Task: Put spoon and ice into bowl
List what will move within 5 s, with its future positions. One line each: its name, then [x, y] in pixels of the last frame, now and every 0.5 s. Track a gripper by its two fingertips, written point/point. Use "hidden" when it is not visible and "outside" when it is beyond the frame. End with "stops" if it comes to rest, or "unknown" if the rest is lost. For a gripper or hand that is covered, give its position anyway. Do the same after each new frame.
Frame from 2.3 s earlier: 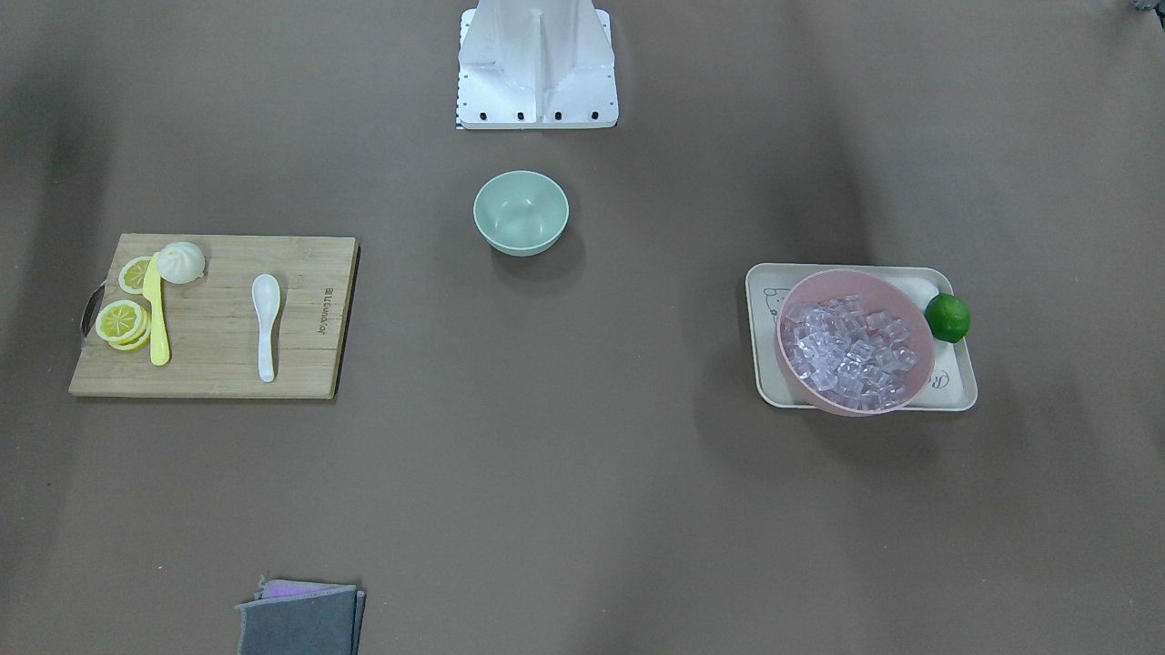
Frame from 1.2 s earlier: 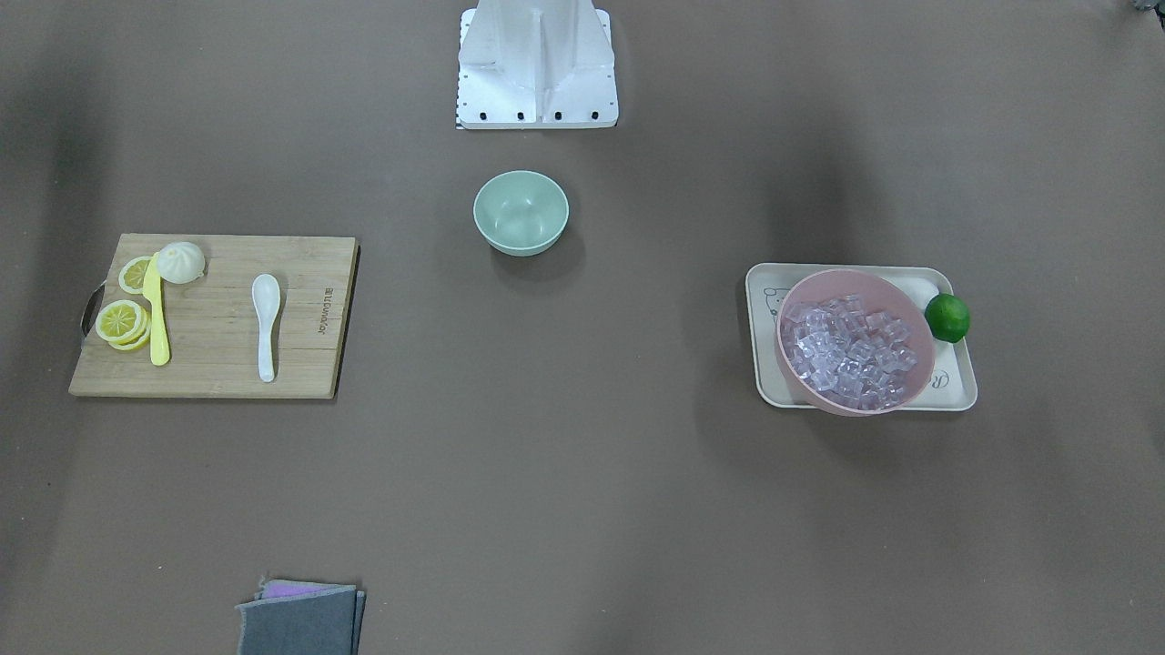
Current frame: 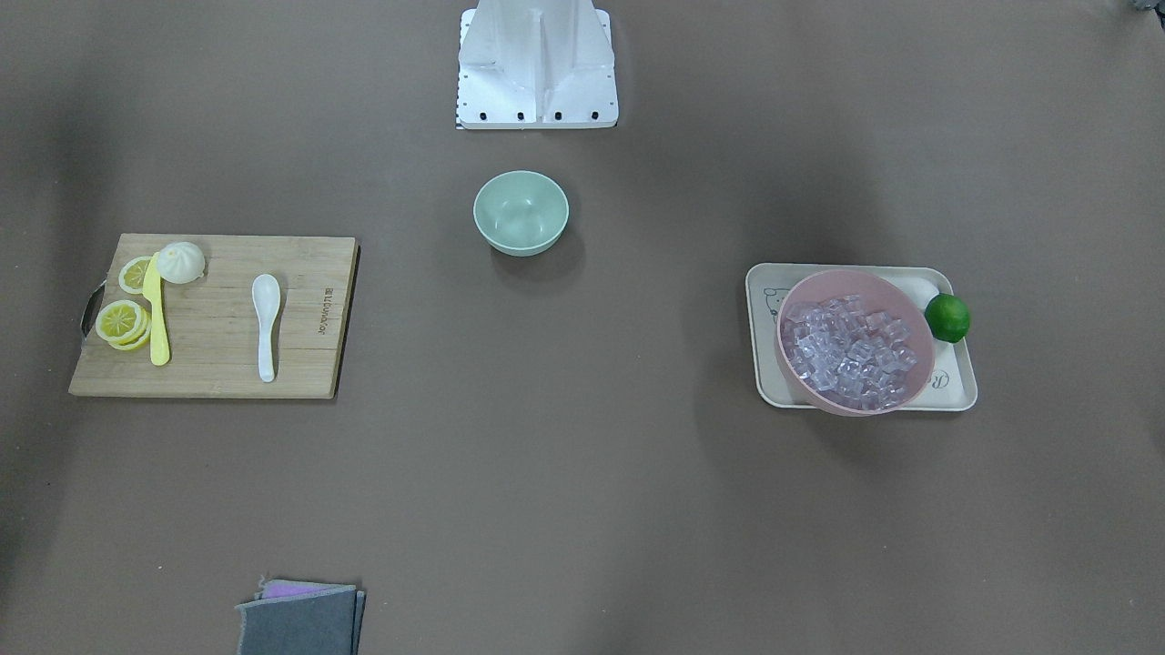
clear ice cube: [812, 348] [812, 348] [812, 348] [812, 348] [812, 348] [812, 348] [812, 348] [807, 343] [800, 336] [793, 329] [722, 294]
robot's left gripper: outside [1163, 318]/[1081, 287] [963, 346]/[890, 316] [861, 349]/[796, 317] [846, 358]/[788, 329] [843, 363]/[792, 338] [833, 360]/[787, 337] [822, 358]/[791, 342] [815, 353]/[796, 344] [800, 340]/[780, 330] [726, 317]/[706, 308]
robot's right gripper: outside outside outside [45, 270]/outside [64, 272]/outside stops

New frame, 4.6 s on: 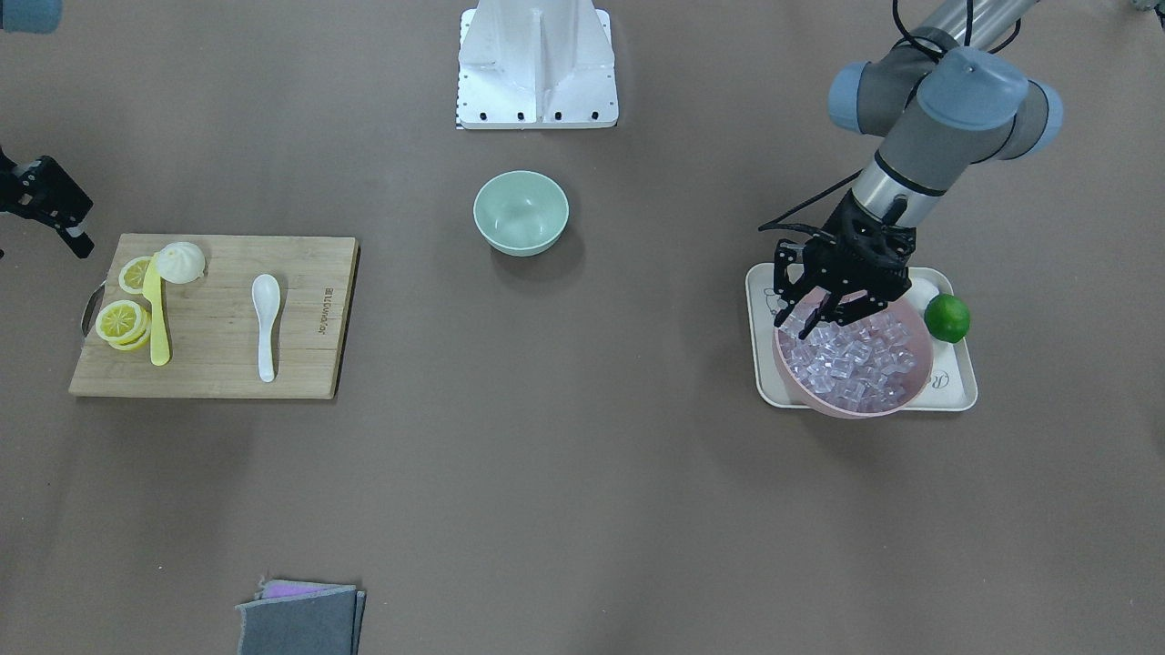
clear ice cube: [792, 327] [704, 286] [616, 244] [537, 208] [522, 215] [507, 223] stops
robot's left gripper: [792, 336]/[772, 326] [697, 305]/[678, 296] [578, 240]/[561, 230] [526, 218]/[510, 208] [524, 214]/[492, 193] [562, 223]/[508, 182] [779, 291]/[721, 252] [1074, 316]/[1002, 277] outside/[1117, 262] stops
robot's right gripper: [69, 269]/outside [71, 269]/outside [74, 268]/outside [75, 267]/outside [78, 266]/outside [89, 269]/[3, 280] [156, 283]/[72, 292] [222, 313]/[142, 321] [271, 331]/[196, 338] [279, 354]/[215, 361] [271, 361]/[230, 364]

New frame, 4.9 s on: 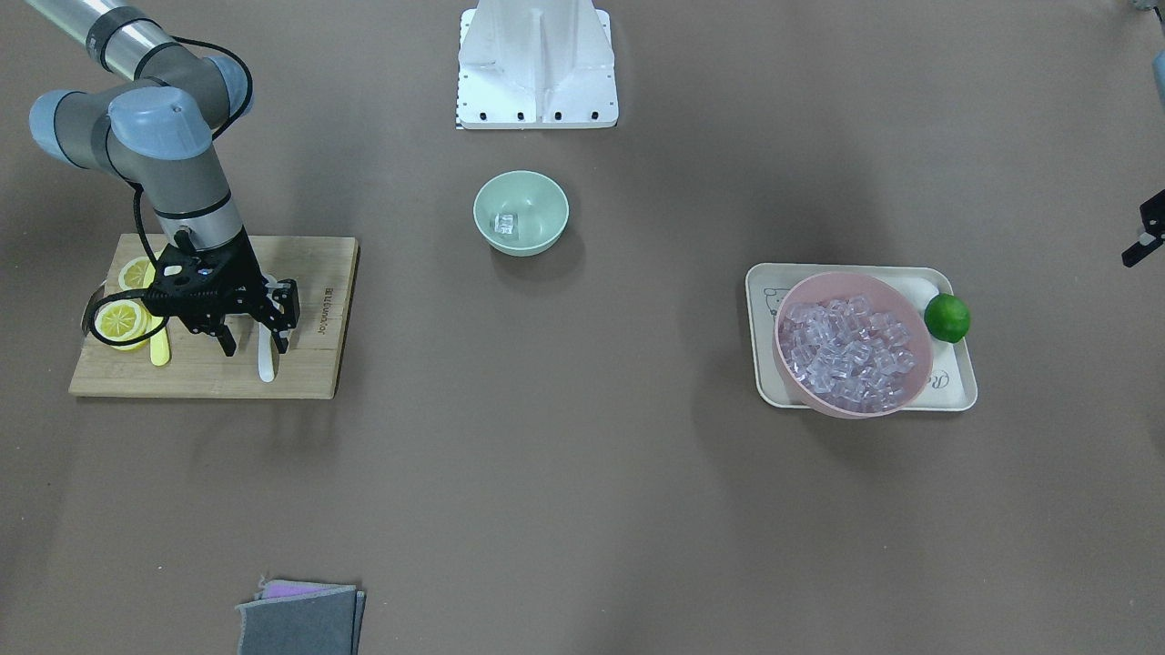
white spoon: [266, 322] [266, 322] [295, 304] [347, 273] [399, 241] [448, 216] [478, 212] [494, 225] [507, 227] stops
robot's left gripper: outside/[1120, 263] outside/[1120, 264] outside/[1120, 265] outside/[1121, 268] outside/[1125, 272] outside/[1126, 274] outside/[1126, 277] outside/[1127, 283] outside/[1127, 283] outside/[1160, 287] outside
robot's right gripper: [274, 360]/[224, 364] [274, 359]/[240, 362] [270, 358]/[257, 359] [295, 336]/[282, 336] [372, 283]/[361, 279] [438, 234]/[429, 229] [460, 242]/[451, 236] [472, 241]/[463, 235] [478, 245]/[443, 227] [458, 261]/[390, 236] [381, 306]/[302, 288]

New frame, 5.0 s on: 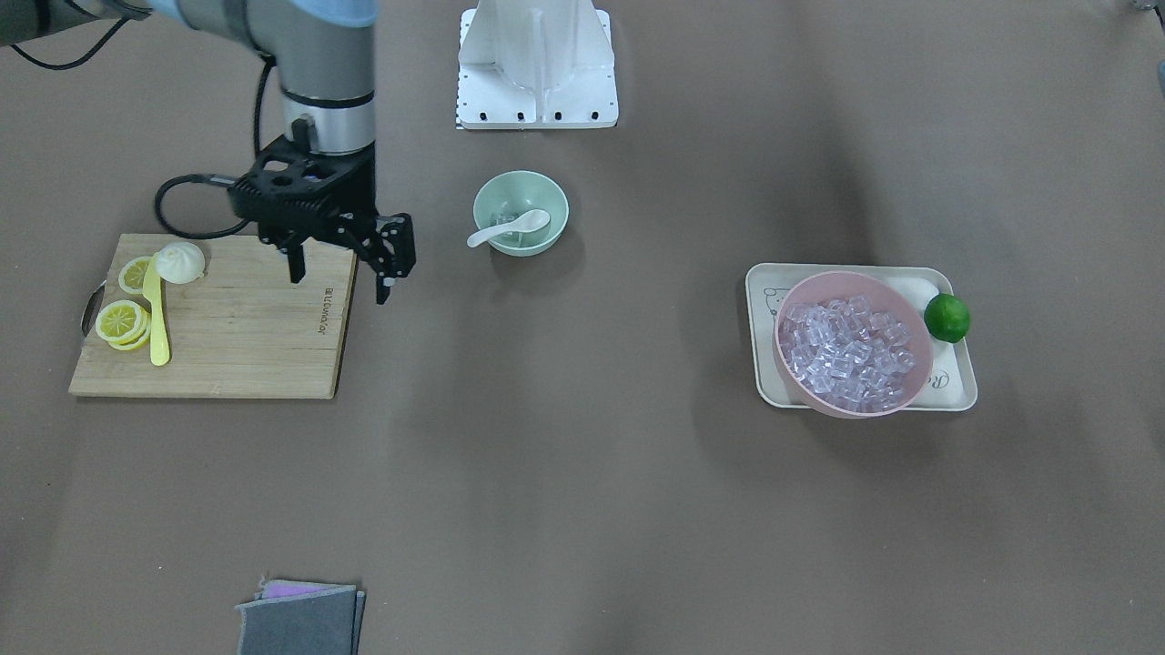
robot's right gripper: [369, 310]/[289, 293] [165, 347]/[63, 346] outside outside outside outside outside outside stops

